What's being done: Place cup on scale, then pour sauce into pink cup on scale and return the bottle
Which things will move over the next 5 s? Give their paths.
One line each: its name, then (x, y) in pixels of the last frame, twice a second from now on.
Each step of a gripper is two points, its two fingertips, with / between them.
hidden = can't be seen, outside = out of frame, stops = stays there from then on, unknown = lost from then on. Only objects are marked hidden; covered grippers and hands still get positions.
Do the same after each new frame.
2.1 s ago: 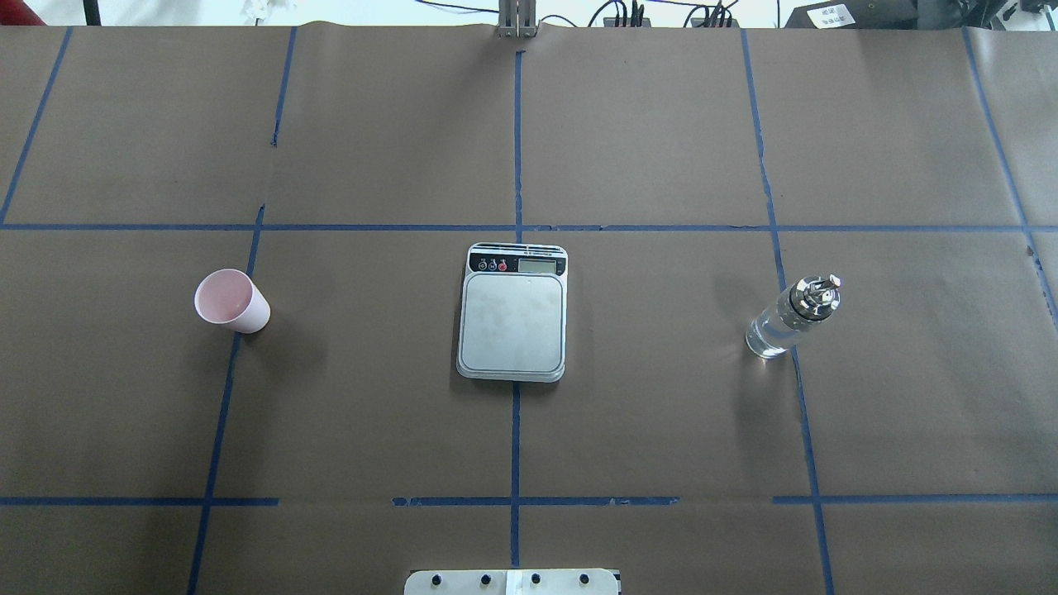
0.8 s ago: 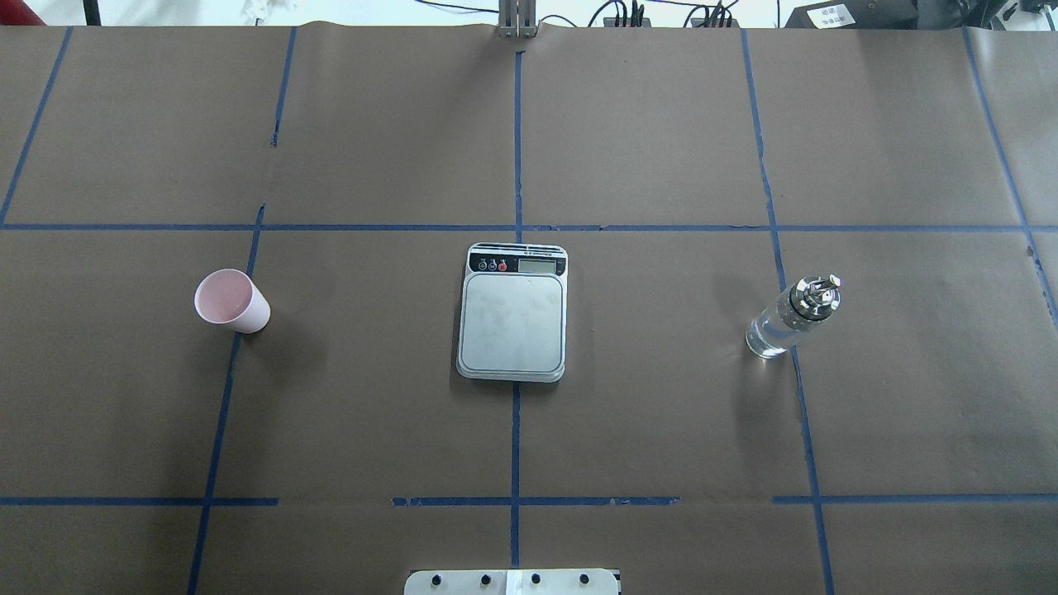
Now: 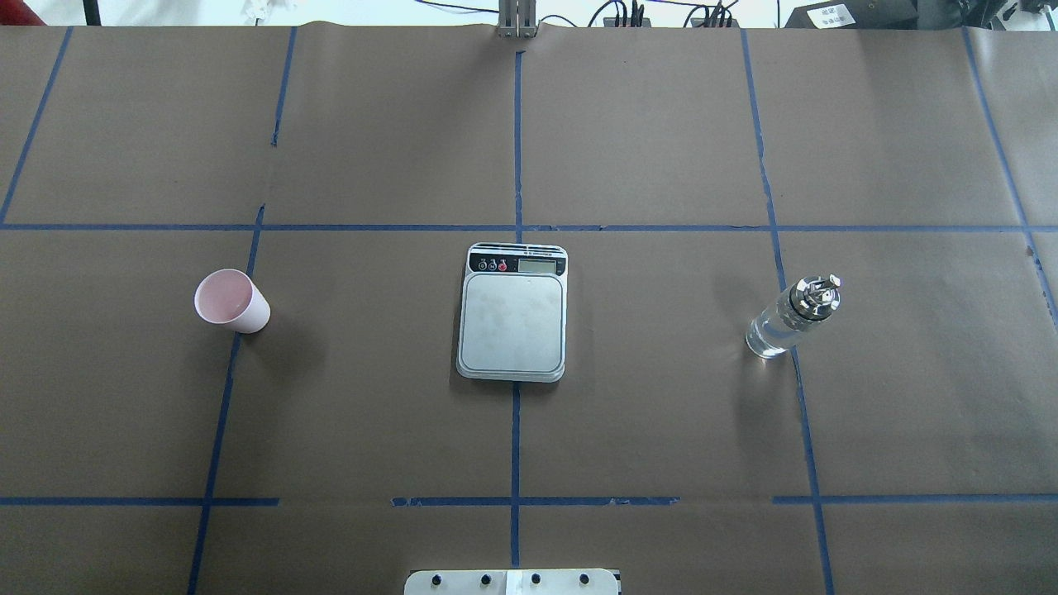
pink cup: (233, 302) (233, 302) (233, 302) (233, 302) (233, 302) (242, 298) (257, 291) (291, 281) (428, 264) (508, 282) (512, 288)
left gripper: outside outside (122, 204)/(122, 211) (161, 235)/(159, 243) (200, 266)/(196, 275) (223, 277)/(218, 286) (237, 277)/(231, 284) (273, 272)/(266, 279) (429, 248)/(420, 257) (518, 258)/(509, 266) (526, 268)/(517, 276)

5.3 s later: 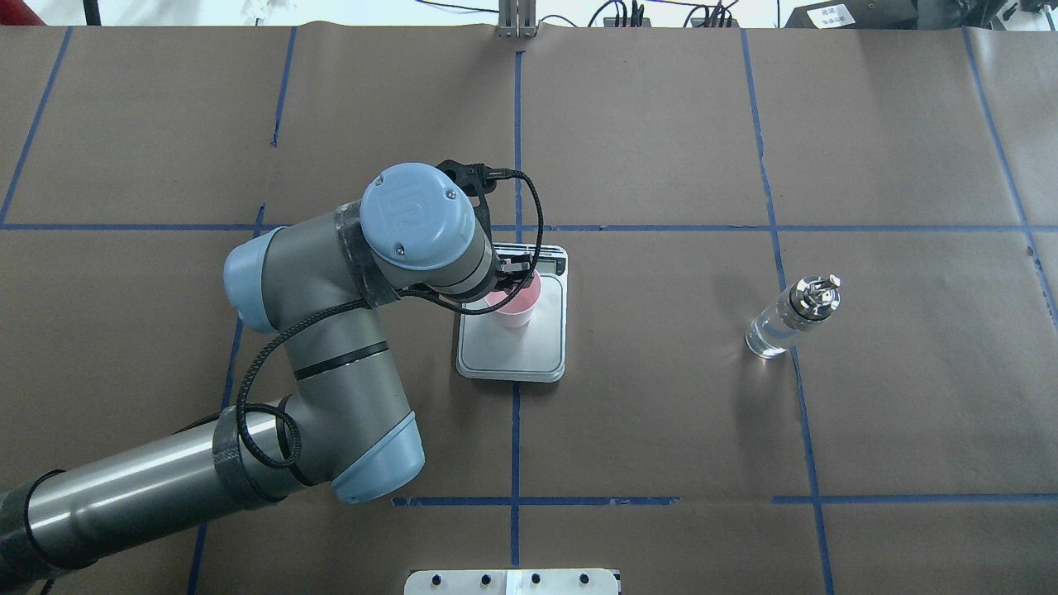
left gripper: (529, 274)/(521, 283) (449, 270)/(444, 278) (233, 207)/(227, 217) outside outside outside outside outside outside outside outside
right gripper: outside outside (1001, 195)/(1003, 185) (812, 272)/(827, 257) (755, 347)/(802, 339) (713, 399)/(783, 395) (718, 396)/(790, 386) (742, 376)/(808, 361) (751, 346)/(820, 336) (756, 325)/(828, 319) (763, 312)/(824, 311)

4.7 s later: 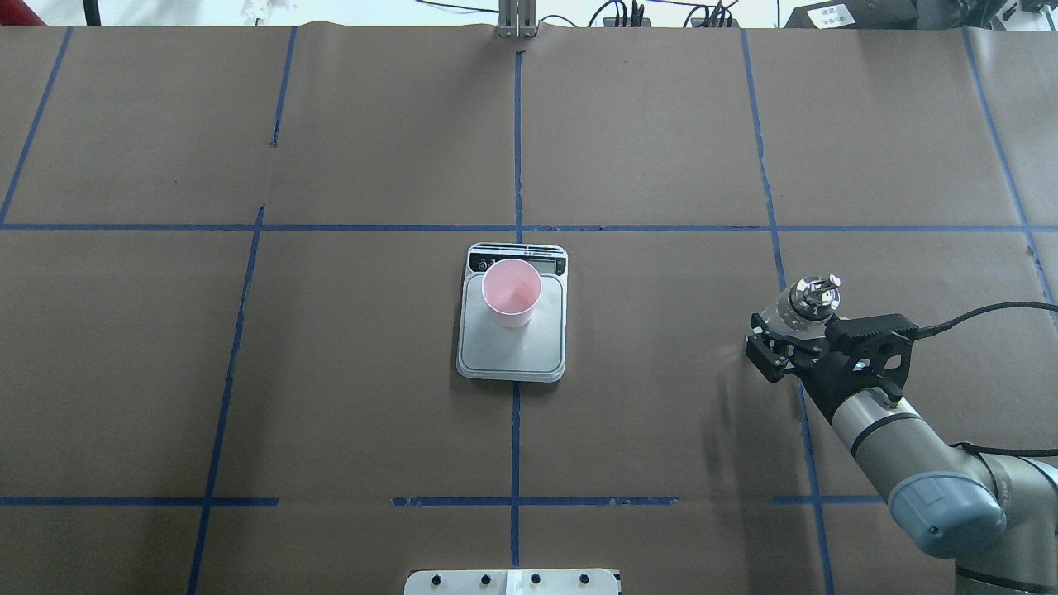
clear glass bottle with metal spout: (792, 317) (792, 317) (800, 300) (784, 275) (760, 254) (731, 239) (676, 217) (648, 227) (645, 224) stops
right gripper: (756, 321)/(830, 316) (766, 309)/(821, 310) (773, 291)/(827, 293) (754, 267)/(814, 265) (730, 250)/(792, 241) (710, 231)/(752, 228) (675, 188)/(666, 223) (642, 200)/(636, 231) (630, 200)/(628, 231) (623, 196)/(623, 229) (622, 193)/(622, 226)

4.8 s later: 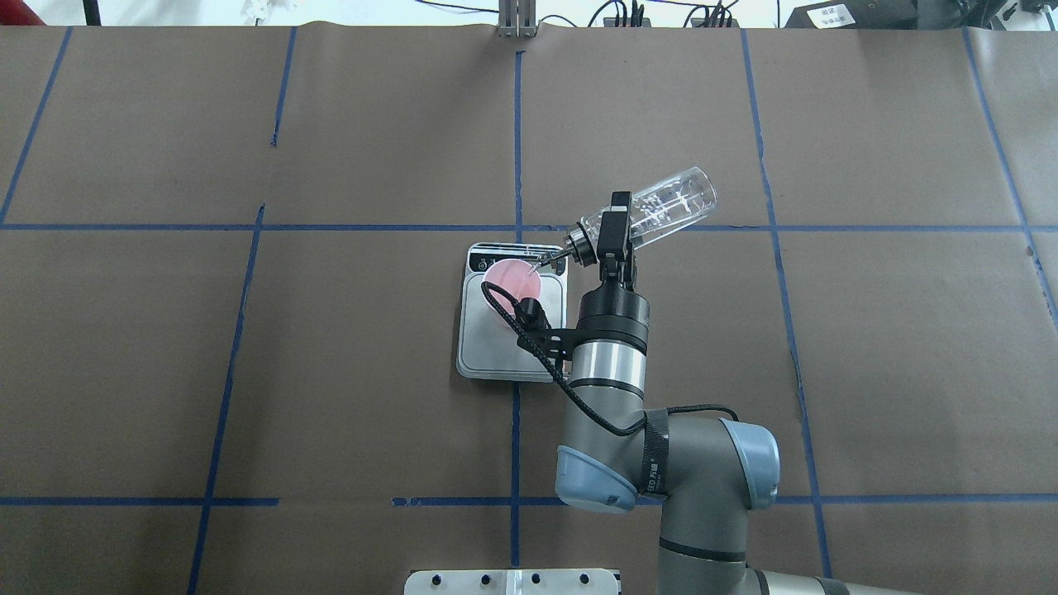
clear glass bottle with metal spout: (645, 217) (645, 215) (645, 215) (645, 215) (645, 215) (643, 216) (637, 219) (632, 223) (628, 229) (627, 243) (652, 258)
right gripper: (622, 193)/(622, 226) (622, 192)/(622, 225) (622, 192)/(622, 225) (622, 192)/(622, 225) (622, 192)/(622, 225) (622, 192)/(621, 225) (624, 194)/(621, 227) (625, 196)/(620, 229) (622, 205)/(626, 230) (607, 231)/(643, 232) (623, 251)/(679, 241)

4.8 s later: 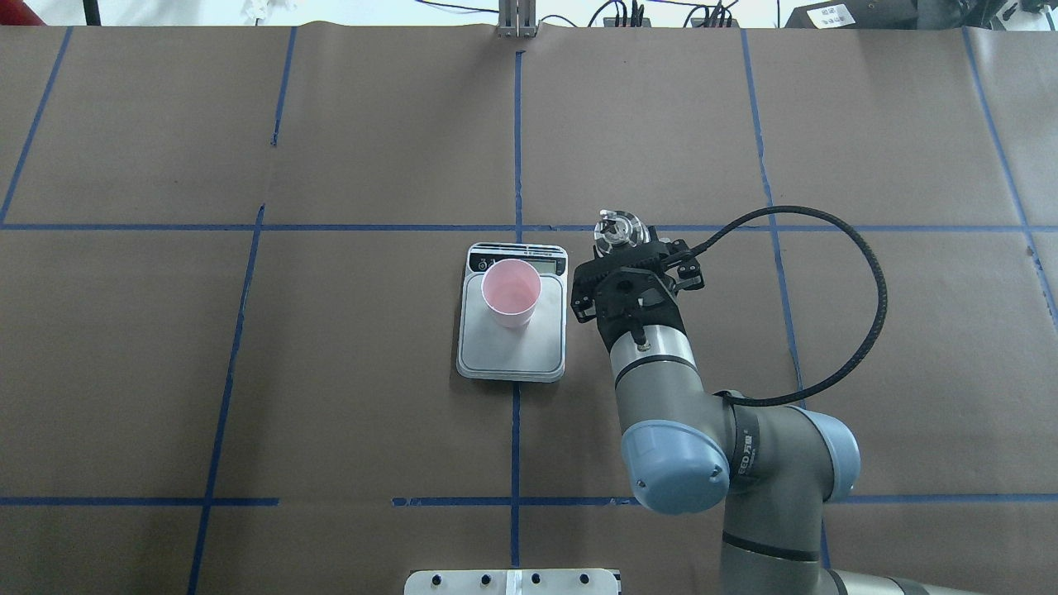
clear glass bottle with metal spout: (627, 251) (687, 267) (746, 282) (773, 290) (782, 293) stops
right gripper: (598, 246)/(653, 233) (658, 258)/(714, 253) (716, 271)/(774, 272) (746, 279)/(802, 281) (755, 280)/(810, 285) (757, 282)/(812, 287) (757, 283)/(812, 288) (757, 284)/(812, 289) (750, 290)/(823, 289) (749, 292)/(823, 292) (750, 332)/(822, 320)

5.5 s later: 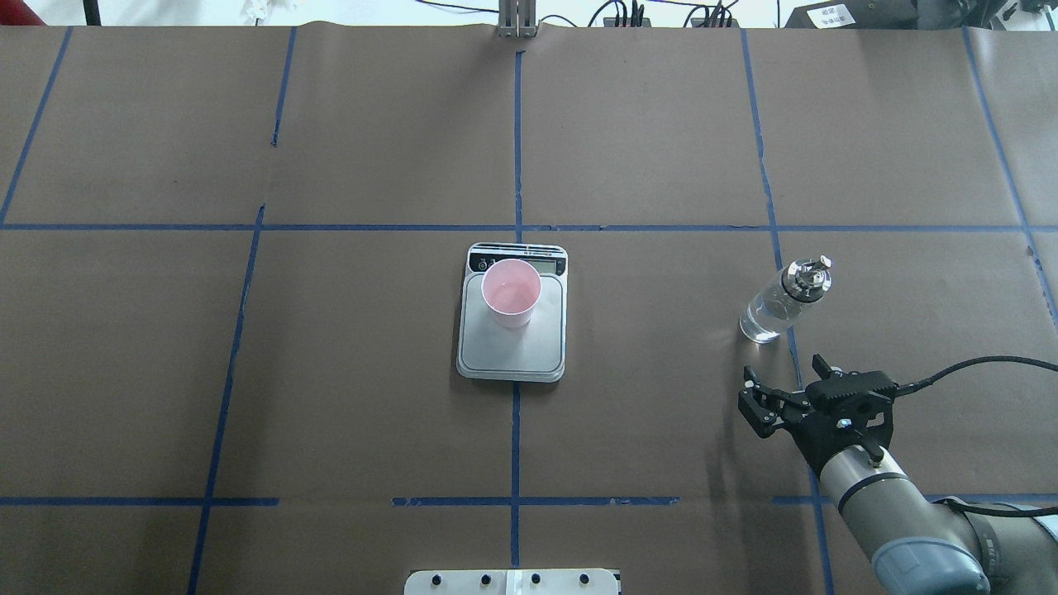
right gripper: (747, 372)/(817, 359) (808, 379)/(875, 360) outside outside outside outside outside outside outside outside outside

